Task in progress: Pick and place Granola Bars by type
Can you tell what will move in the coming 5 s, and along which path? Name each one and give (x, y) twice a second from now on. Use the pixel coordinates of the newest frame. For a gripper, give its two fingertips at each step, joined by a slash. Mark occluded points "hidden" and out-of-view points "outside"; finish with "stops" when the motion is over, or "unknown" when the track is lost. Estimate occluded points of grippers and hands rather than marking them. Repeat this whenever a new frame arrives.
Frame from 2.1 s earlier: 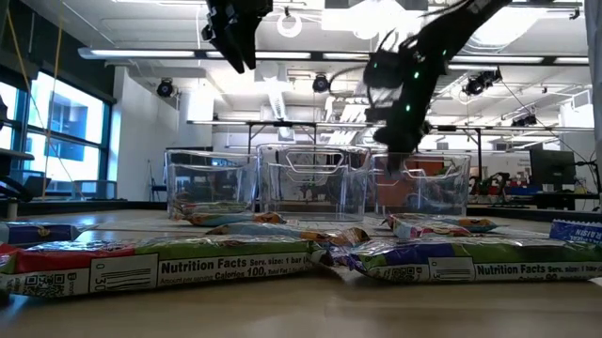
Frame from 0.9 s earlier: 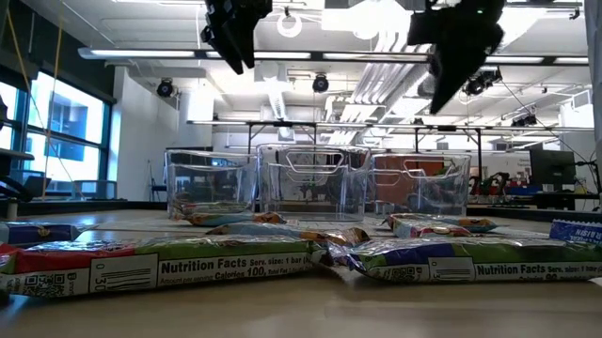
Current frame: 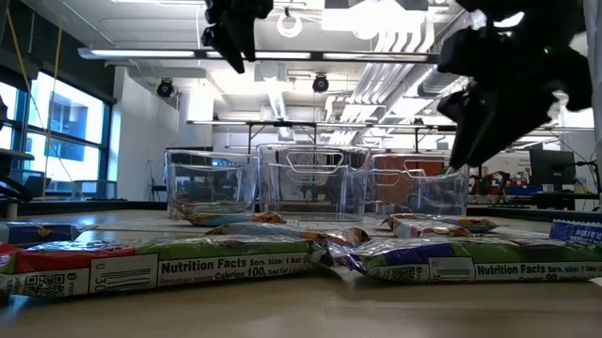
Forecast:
light blue and orange granola bar: (442, 223) (442, 223) (441, 223) (428, 223) (424, 223) (424, 223) (424, 223) (424, 223) (424, 223) (424, 223) (412, 223)
robot's left gripper: (242, 74)/(252, 63) (239, 75)/(249, 65) (239, 75)/(249, 65) (240, 75)/(250, 65) (237, 75)/(247, 65) (236, 75)/(246, 66) (236, 75)/(246, 66) (254, 70)/(265, 59) (266, 66)/(278, 54) stops
robot's right gripper: (465, 168)/(452, 168) (457, 207)/(447, 204) (459, 229)/(447, 225) (434, 210)/(426, 206) (436, 208)/(427, 206) (426, 208)/(420, 207) (424, 208)/(418, 206) (419, 203)/(415, 202) (425, 207)/(418, 206) (442, 217)/(428, 212) (433, 240)/(420, 231)

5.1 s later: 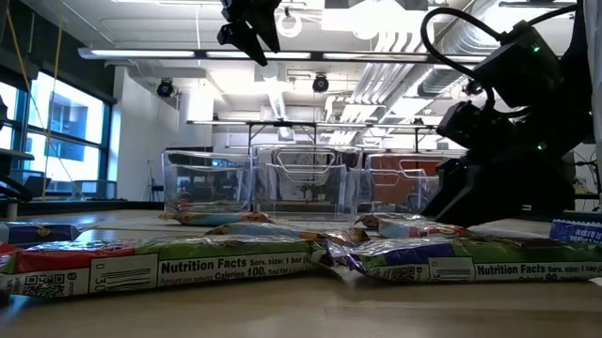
light blue and orange granola bar: (409, 223) (394, 174) (378, 126) (312, 107) (305, 155) (310, 195) (311, 209) stops
robot's left gripper: (266, 66)/(277, 54) (266, 66)/(277, 54) (266, 66)/(278, 54) (266, 66)/(278, 54) (264, 67)/(276, 55) (265, 67)/(276, 55) (265, 67)/(276, 55) (265, 63)/(276, 48) (236, 68)/(249, 64) (236, 68)/(250, 60) (241, 67)/(256, 57)
robot's right gripper: (433, 241)/(420, 232) (428, 235)/(421, 231) (384, 133)/(383, 132) (322, 104)/(325, 104) (316, 170)/(320, 168) (317, 199)/(320, 197) (314, 199)/(319, 196) (311, 123)/(312, 121) (439, 86)/(430, 95) outside outside

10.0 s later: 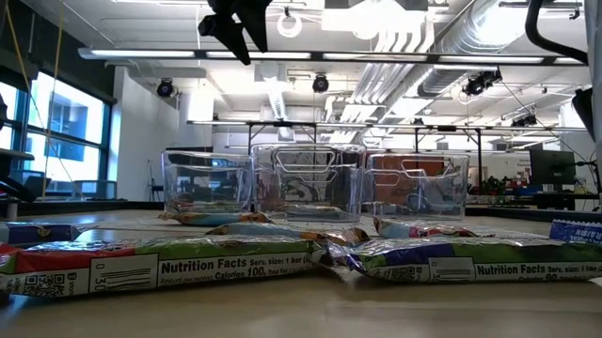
light blue and orange granola bar: hidden hidden (440, 132) (325, 100) (313, 181) (303, 213) stops
robot's left gripper: (249, 64)/(264, 53) (249, 64)/(264, 53) (253, 63)/(266, 53) (250, 63)/(261, 52) (216, 68)/(228, 68) (212, 69)/(224, 68) (180, 40)/(193, 37) (180, 88)/(189, 74) (196, 145)/(205, 134) (203, 148)/(194, 148) (214, 130)/(207, 129)
robot's right gripper: outside outside (443, 138)/(447, 146) (325, 107)/(330, 109) (305, 183)/(309, 184) (307, 190)/(313, 190) (293, 114)/(299, 117) (315, 31)/(318, 38) (354, 35)/(356, 42) (351, 30)/(352, 42) (346, 32)/(348, 44)

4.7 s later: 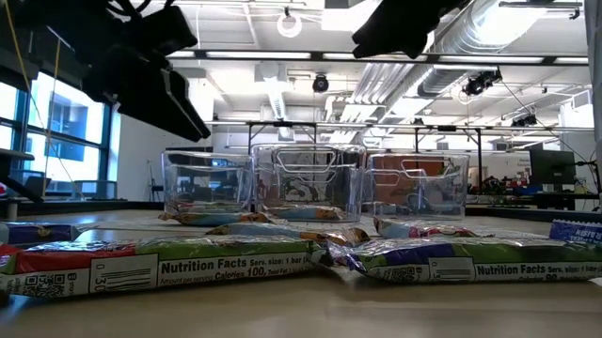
light blue and orange granola bar: (216, 219) (216, 219) (216, 219) (218, 218) (224, 217) (241, 199) (274, 146) (307, 121) (309, 182) (308, 192) (308, 201)
robot's left gripper: (210, 134)/(202, 137) (212, 132)/(203, 129) (206, 141)/(186, 139) (210, 206)/(203, 214) (205, 228)/(196, 234) (204, 229)/(199, 231) (251, 149)/(247, 147) (285, 126)/(287, 125) (291, 183)/(294, 184) (295, 184)/(297, 186) (298, 182)/(302, 185)
robot's right gripper: (352, 41)/(353, 52) (345, 31)/(347, 43) stops

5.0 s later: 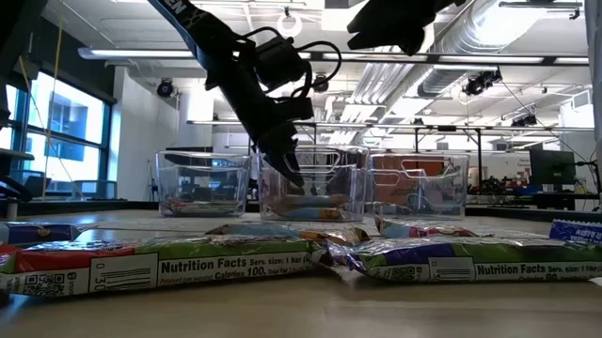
light blue and red granola bar: (425, 230) (425, 230) (425, 230) (425, 230) (425, 230) (425, 224) (424, 209) (409, 208) (368, 205) (324, 209) (311, 219)
robot's left gripper: (298, 182)/(302, 185) (289, 147)/(292, 145) (269, 41)/(270, 26) outside outside outside outside outside outside outside outside
robot's right gripper: (346, 31)/(348, 44) (346, 35)/(348, 45) (355, 55)/(351, 65) (391, 179)/(382, 183) (393, 216)/(384, 218) (396, 224)/(388, 225) (391, 227)/(388, 228) (379, 220)/(379, 220) (334, 170)/(334, 170) (291, 108)/(291, 108) (278, 85)/(278, 86)

